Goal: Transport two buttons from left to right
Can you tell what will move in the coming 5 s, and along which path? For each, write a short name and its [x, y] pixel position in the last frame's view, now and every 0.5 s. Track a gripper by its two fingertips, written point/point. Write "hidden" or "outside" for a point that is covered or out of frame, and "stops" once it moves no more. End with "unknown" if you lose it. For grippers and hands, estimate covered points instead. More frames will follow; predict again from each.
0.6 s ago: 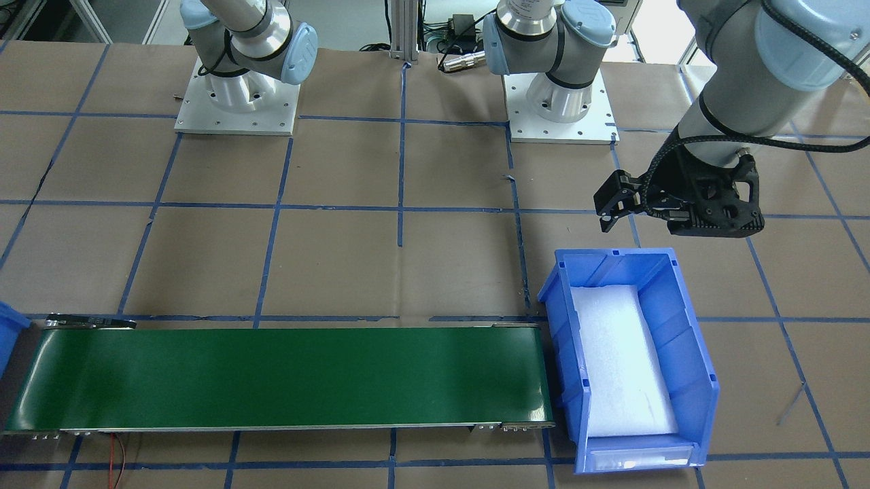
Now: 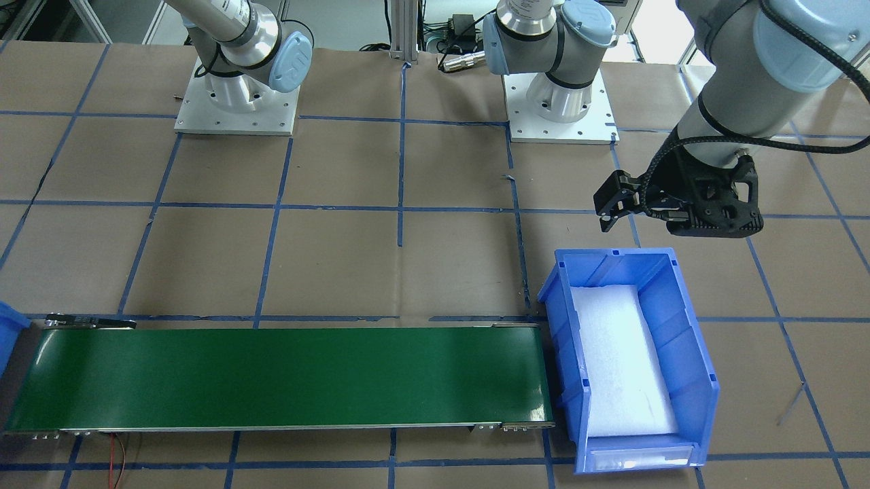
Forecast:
robot's right gripper: outside outside outside outside outside outside outside outside outside [40, 352]/outside [163, 226]/[87, 244]

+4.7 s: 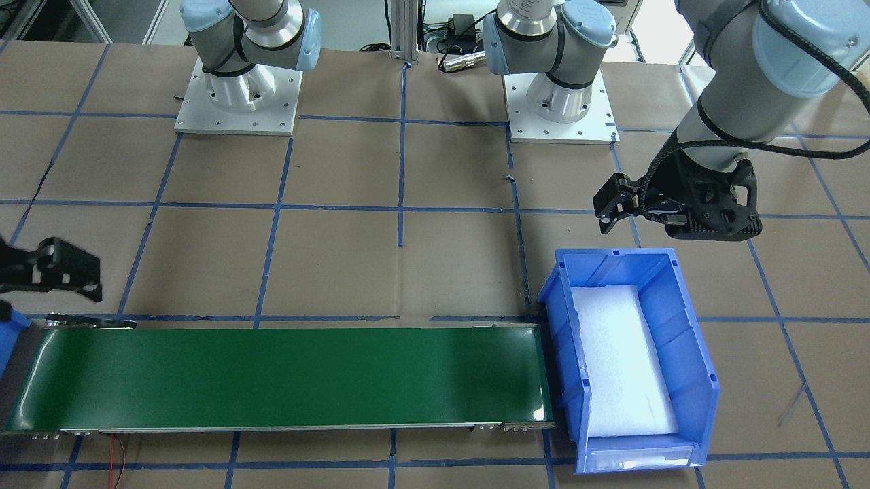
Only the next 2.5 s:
robot's right gripper: [90, 299]/[6, 318] [194, 201]/[124, 217] [179, 182]/[105, 193] [181, 168]/[102, 178] [197, 165]/[118, 177] [197, 167]/[118, 179]

